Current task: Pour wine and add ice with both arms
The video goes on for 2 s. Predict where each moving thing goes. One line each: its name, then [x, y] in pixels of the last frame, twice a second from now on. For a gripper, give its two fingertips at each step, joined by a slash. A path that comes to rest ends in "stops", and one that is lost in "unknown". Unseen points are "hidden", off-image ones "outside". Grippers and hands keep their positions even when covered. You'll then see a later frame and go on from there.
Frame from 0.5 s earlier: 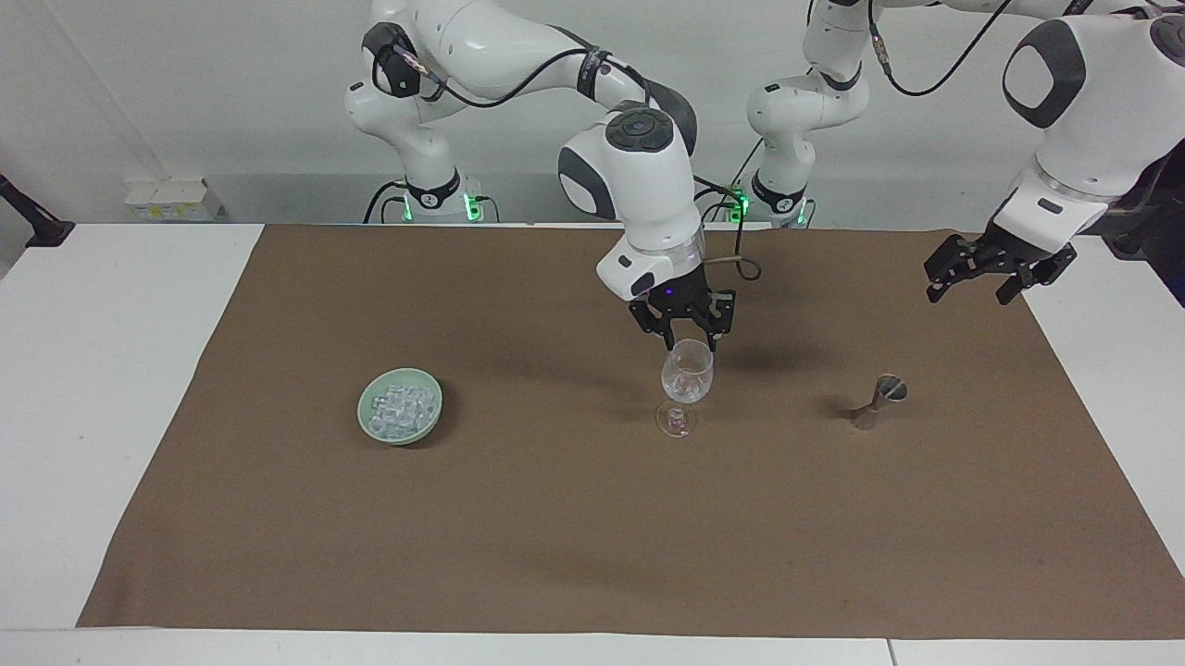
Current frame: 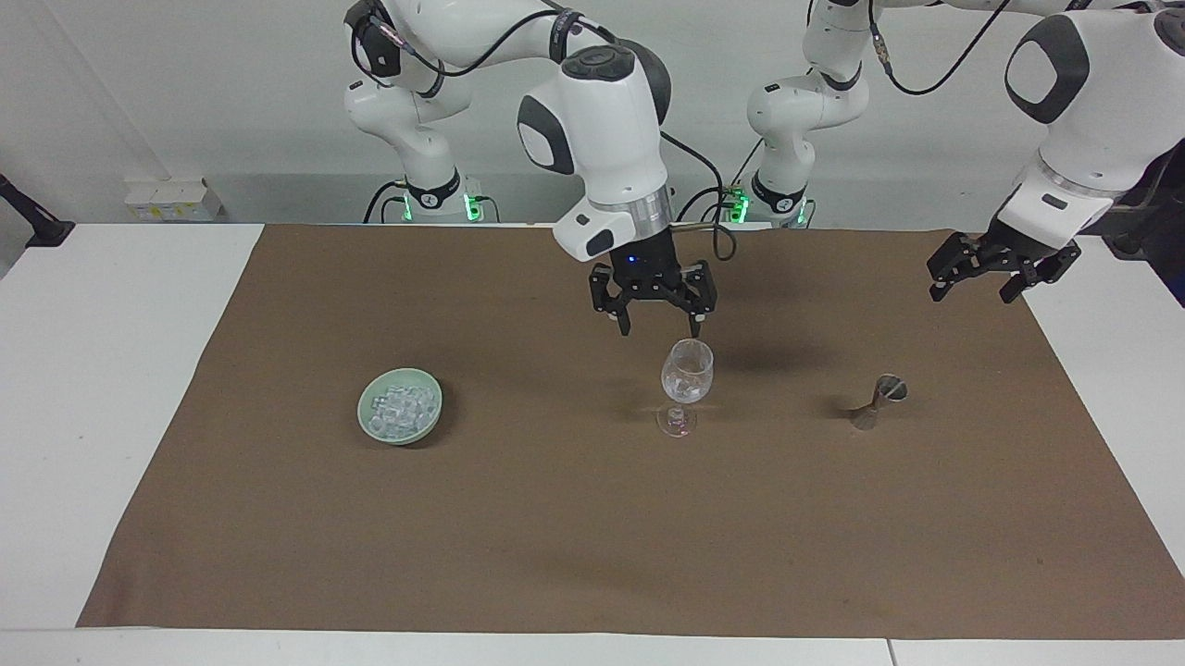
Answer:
robot's right gripper: [628, 332]/[692, 333] [508, 306]/[571, 318] [365, 258]/[433, 269] [310, 246]/[377, 256] [303, 243]/[368, 252]

